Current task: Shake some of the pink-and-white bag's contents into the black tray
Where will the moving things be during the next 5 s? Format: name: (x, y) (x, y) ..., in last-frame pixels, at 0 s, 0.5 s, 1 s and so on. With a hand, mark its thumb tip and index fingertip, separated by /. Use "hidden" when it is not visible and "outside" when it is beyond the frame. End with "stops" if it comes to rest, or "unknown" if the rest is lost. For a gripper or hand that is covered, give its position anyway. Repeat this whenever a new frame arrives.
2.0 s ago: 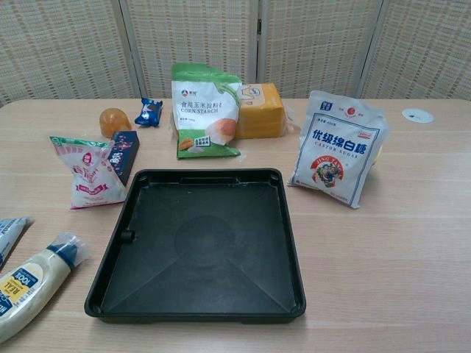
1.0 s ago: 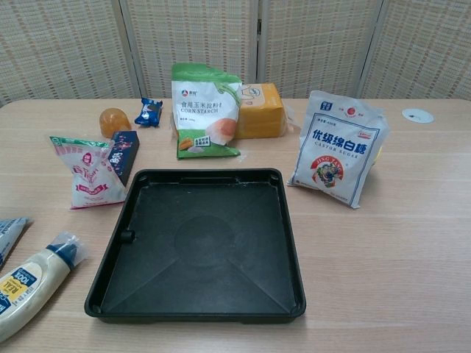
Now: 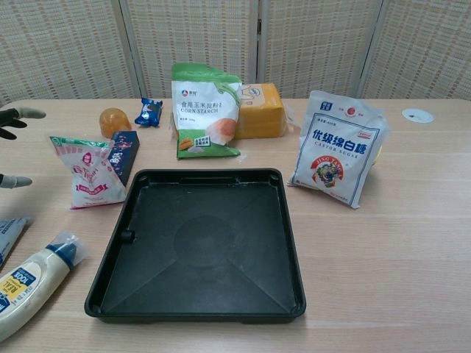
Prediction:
pink-and-white bag: (91, 172) (91, 172) (93, 172) (97, 173) (97, 172) (101, 173) (103, 174) (101, 174) (99, 177) (100, 180) (100, 183)
left robot hand: (31, 182)/(45, 115) (60, 192)/(74, 130) (83, 200)/(96, 138) (95, 201)/(108, 141) (93, 203)/(116, 140) (107, 199)/(118, 144) (112, 199)/(118, 146) (110, 199)/(117, 146) (108, 203)/(114, 149) (108, 206)/(114, 153) (110, 211)/(116, 157)

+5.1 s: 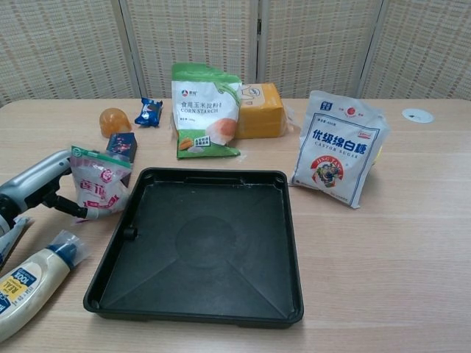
pink-and-white bag: (100, 183) (102, 184) (96, 183) (85, 168) (84, 140) (128, 152) (138, 176) (133, 189) (131, 196) (131, 200) (128, 204)
left robot hand: (110, 212)/(116, 158) (110, 210)/(118, 160) (106, 204)/(112, 161) (94, 190)/(100, 149) (88, 168)/(105, 128) (127, 177)/(153, 137) (132, 189)/(164, 161) (124, 195)/(158, 174) (118, 199)/(155, 182) (118, 201)/(152, 185) (115, 204)/(148, 189)

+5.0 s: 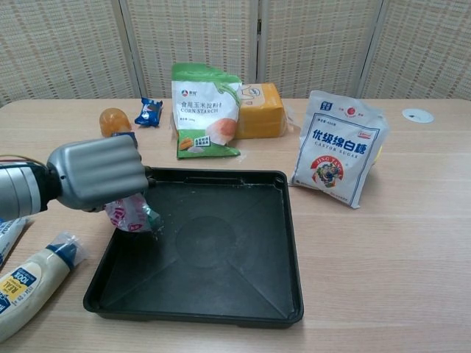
pink-and-white bag: (128, 204) (134, 199) (145, 180) (139, 148) (102, 132) (105, 156) (110, 162) (106, 170) (101, 173) stops
left robot hand: (115, 204)/(148, 189) (122, 205)/(154, 184) (141, 199)/(165, 160) (146, 177)/(154, 127) (113, 154)/(121, 114) (112, 179)/(125, 138) (112, 183)/(134, 138) (106, 190)/(130, 140) (95, 194)/(117, 137) (76, 185)/(95, 127) (53, 172)/(67, 114)

